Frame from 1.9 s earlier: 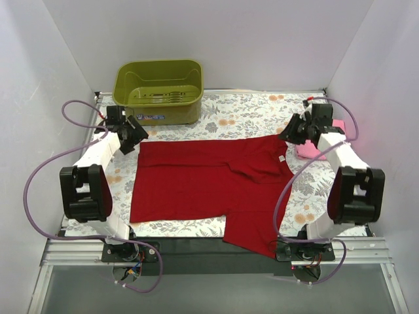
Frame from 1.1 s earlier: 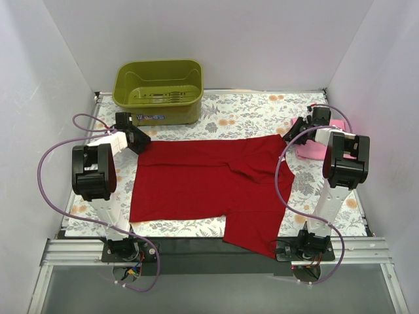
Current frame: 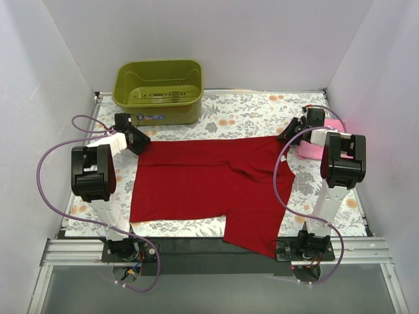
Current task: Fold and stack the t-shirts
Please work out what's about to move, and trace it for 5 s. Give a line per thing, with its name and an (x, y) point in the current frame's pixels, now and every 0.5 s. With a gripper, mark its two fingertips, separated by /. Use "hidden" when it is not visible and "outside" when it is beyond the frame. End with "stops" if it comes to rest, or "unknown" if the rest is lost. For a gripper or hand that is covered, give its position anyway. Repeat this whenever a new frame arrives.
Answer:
robot's left gripper: (144, 150)/(149, 143) (141, 154)/(150, 142) (143, 152)/(159, 140) (141, 180)/(159, 171) stops
robot's right gripper: (278, 137)/(280, 139) (277, 130)/(280, 132) (239, 160)/(243, 158) (233, 173)/(237, 170) (234, 166)/(239, 163) (241, 162)/(246, 159) (246, 159)/(249, 158) (243, 162)/(244, 162) (241, 167)/(244, 165) (237, 173)/(243, 169) (241, 170)/(242, 169)

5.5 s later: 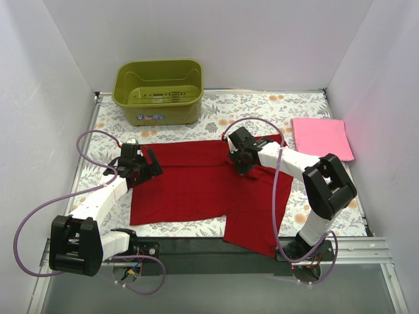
robot's right gripper: (240, 172)/(241, 172) (234, 180)/(235, 179) (249, 176)/(257, 174) (273, 181)/(281, 184) (272, 179)/(274, 179) (276, 179)/(277, 180) (275, 175)/(280, 176) (241, 179)/(246, 179) (232, 177)/(239, 175) (237, 181)/(241, 179) (234, 178)/(235, 178)

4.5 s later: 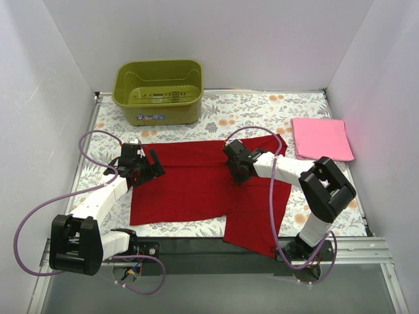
robot's left gripper: (147, 180)/(164, 172) (147, 180)/(165, 172) (147, 180)/(165, 172) (147, 182)/(165, 173) (148, 165)/(165, 155) (142, 170)/(154, 160) (145, 149)/(154, 140) (143, 153)/(147, 146) (136, 155)/(144, 142) (147, 154)/(161, 144) (150, 159)/(164, 151)
robot's right gripper: (237, 181)/(240, 180) (234, 178)/(235, 178) (234, 180)/(241, 177) (266, 181)/(272, 182) (265, 163)/(273, 164) (266, 167)/(273, 168) (253, 134)/(258, 135) (258, 138)/(262, 140) (267, 135)/(271, 137) (258, 153)/(266, 154) (260, 159)/(270, 159)

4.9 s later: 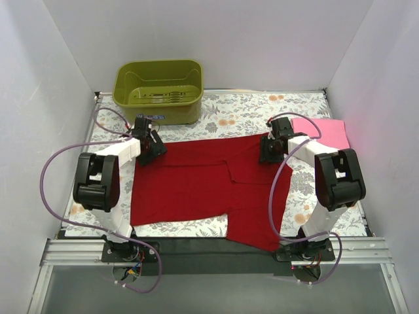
red t-shirt: (215, 185) (216, 177) (217, 172) (217, 172) (217, 172) (217, 172) (217, 172) (218, 168) (217, 164) (216, 162) (216, 160)
robot's left gripper: (150, 162)/(163, 153) (150, 154)/(165, 144) (136, 191)/(149, 179) (135, 209)/(146, 197) (140, 207)/(143, 204) (141, 207)/(142, 205) (141, 205)/(143, 203) (140, 196)/(141, 194) (137, 187)/(139, 185) (138, 182)/(140, 180) (139, 177)/(141, 176)
robot's right gripper: (260, 162)/(270, 162) (264, 150)/(273, 150) (279, 171)/(290, 174) (282, 177)/(293, 179) (282, 183)/(292, 186) (280, 193)/(287, 195) (282, 194)/(282, 195) (285, 177)/(286, 178) (285, 170)/(285, 171) (283, 167)/(284, 167) (282, 164)/(283, 164)

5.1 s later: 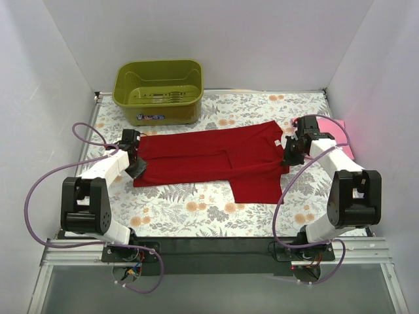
robot's left gripper: (139, 176)/(141, 174) (137, 175)/(145, 167) (158, 177)/(173, 165) (215, 197)/(229, 193) (229, 201)/(241, 199) (237, 200)/(240, 200) (233, 192)/(235, 192) (229, 152)/(231, 151) (223, 149)/(225, 149) (222, 142)/(225, 141) (206, 142)/(223, 137)
robot's right gripper: (282, 164)/(283, 164) (278, 161)/(286, 163) (278, 184)/(289, 187) (278, 192)/(288, 195) (277, 196)/(284, 198) (277, 197)/(278, 197) (277, 174)/(278, 174) (270, 144)/(271, 144) (264, 135)/(264, 135) (260, 128)/(262, 129) (260, 133)/(268, 136)

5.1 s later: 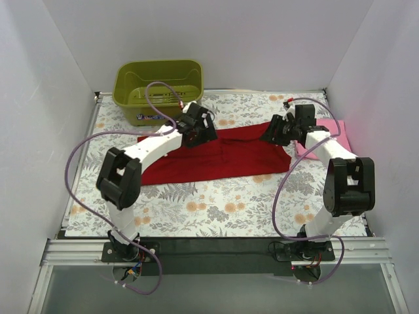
robot's left gripper: (198, 144)/(214, 138) (149, 173)/(161, 163) (143, 170)/(155, 158) (145, 171)/(159, 161) (147, 176)/(160, 166) (146, 177)/(160, 167) (146, 177)/(160, 167) (146, 177)/(160, 167) (150, 155)/(163, 146) (147, 167)/(156, 159) (164, 194)/(172, 185)
robot's right gripper: (260, 139)/(267, 141) (270, 168)/(278, 171) (262, 146)/(268, 146) (249, 142)/(252, 142) (245, 124)/(248, 125) (257, 143)/(260, 143) (255, 140)/(258, 141) (248, 129)/(252, 129) (259, 162)/(268, 164) (260, 162)/(268, 164) (263, 130)/(271, 132)

